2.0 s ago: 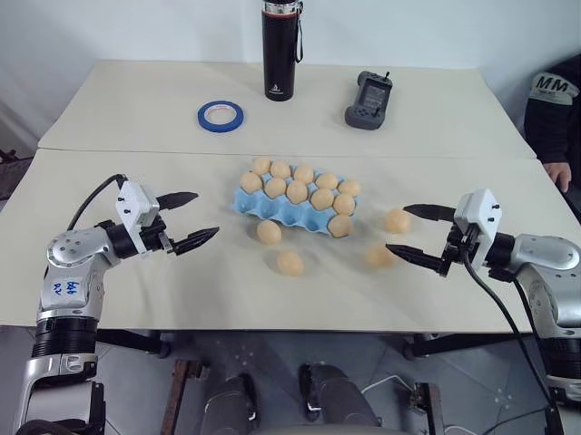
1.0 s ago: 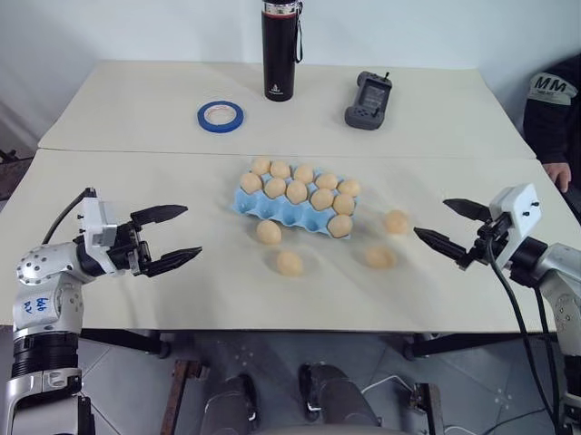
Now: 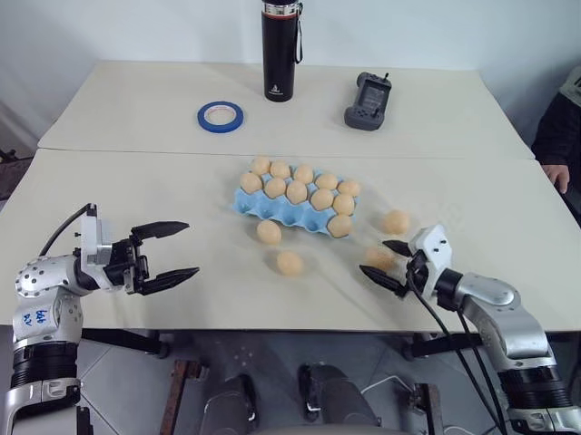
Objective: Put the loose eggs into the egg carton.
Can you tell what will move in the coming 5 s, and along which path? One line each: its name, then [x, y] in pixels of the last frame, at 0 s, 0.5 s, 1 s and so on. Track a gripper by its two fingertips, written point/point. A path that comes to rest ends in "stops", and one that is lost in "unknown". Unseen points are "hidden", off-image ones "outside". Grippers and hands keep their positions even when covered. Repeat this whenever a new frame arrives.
brown egg: [379, 257] [359, 221] [325, 201] [318, 210] [317, 218] [314, 217] [316, 217] [314, 217] [313, 217] stops
brown egg: [397, 221] hidden hidden hidden hidden hidden [397, 221] [396, 221] [378, 210] [332, 181] [293, 198]
left gripper: [189, 225]/[200, 268] [189, 222]/[201, 265] [189, 218]/[200, 262] [188, 217]/[200, 261] [187, 212]/[200, 256] [185, 208]/[199, 251] [188, 205]/[201, 250] [189, 221]/[200, 266] stops
right gripper: [381, 242]/[359, 266] [364, 210]/[341, 229] [331, 191]/[309, 208] [330, 189]/[310, 215] [359, 189]/[337, 219] [395, 195]/[370, 220] [406, 203]/[379, 223] [401, 204]/[372, 219] [383, 199]/[357, 212] [341, 169]/[314, 184] [299, 188]/[275, 204]

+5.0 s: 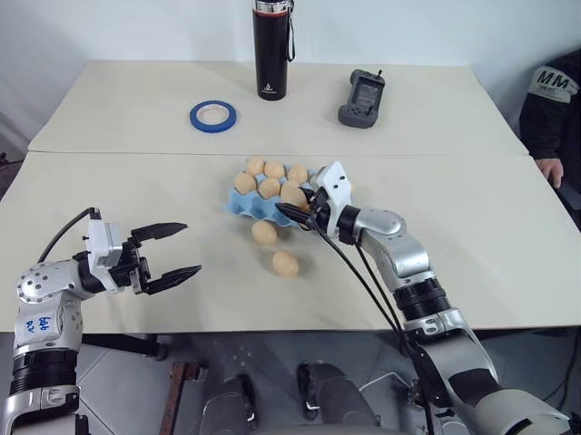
brown egg: [309, 217] [307, 217] [313, 217] [313, 217] [316, 218] [315, 218] [316, 217] [318, 217] [318, 217] [323, 217] [324, 217]
brown egg: [293, 198] [283, 214] [289, 214] [289, 214] [291, 214] [290, 214] [292, 214] [293, 213] [293, 213] [298, 213] [300, 213]
brown egg: [285, 264] [284, 264] [289, 264] [289, 264] [290, 264] [290, 263] [291, 264] [294, 265] [286, 234] [260, 200] [269, 194]
brown egg: [264, 233] [262, 233] [268, 233] [268, 233] [269, 233] [269, 232] [271, 232] [272, 232] [272, 232] [277, 231] [279, 230]
blue egg carton with eggs: [290, 199] [289, 199] [295, 199] [295, 199] [297, 199] [296, 199] [298, 199] [300, 199] [300, 199] [306, 199] [307, 199]
left gripper: [188, 225]/[202, 266] [189, 222]/[202, 264] [186, 223]/[200, 264] [183, 222]/[198, 263] [198, 221]/[213, 263] [256, 222]/[275, 266] [289, 235]/[307, 272] [303, 245]/[315, 272] [296, 214]/[310, 237] [266, 182]/[282, 196] [271, 174]/[290, 187]
right gripper: [299, 188]/[275, 204] [284, 182]/[263, 212] [331, 196]/[312, 233] [356, 229]/[340, 268] [334, 236]/[320, 277] [351, 238]/[341, 284] [357, 235]/[347, 280] [366, 236]/[354, 278] [374, 249]/[365, 292] [379, 251]/[368, 292] [381, 251]/[369, 291]

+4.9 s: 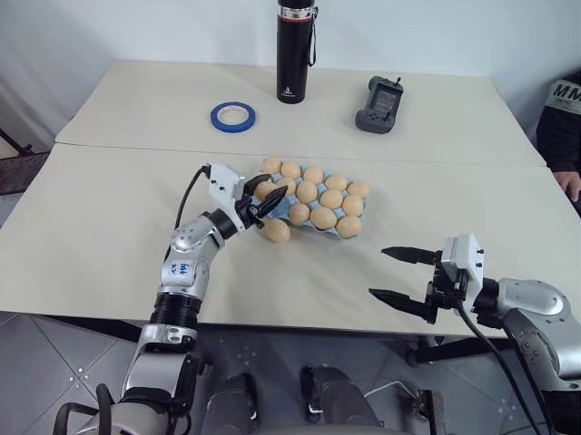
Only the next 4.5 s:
brown egg: [267, 191] [277, 205] [275, 205] [276, 205] [276, 205] [281, 198] [281, 204] stops
brown egg: [279, 230] [279, 230] [277, 231] [278, 231] [278, 231] [278, 231] [278, 232] [271, 235] [268, 210] [266, 186]
left gripper: [271, 175]/[289, 186] [270, 169]/[297, 191] [240, 222]/[261, 252] [230, 230]/[252, 262] [253, 219]/[280, 246] [275, 206]/[304, 227] [282, 216]/[299, 228] [276, 217]/[293, 228] [269, 193]/[291, 204] [262, 169]/[289, 179]
right gripper: [380, 250]/[369, 290] [384, 255]/[372, 293] [391, 262]/[380, 301] [389, 263]/[379, 300] [389, 263]/[378, 299] [389, 261]/[377, 298] [387, 262]/[375, 300] [389, 261]/[379, 298] stops

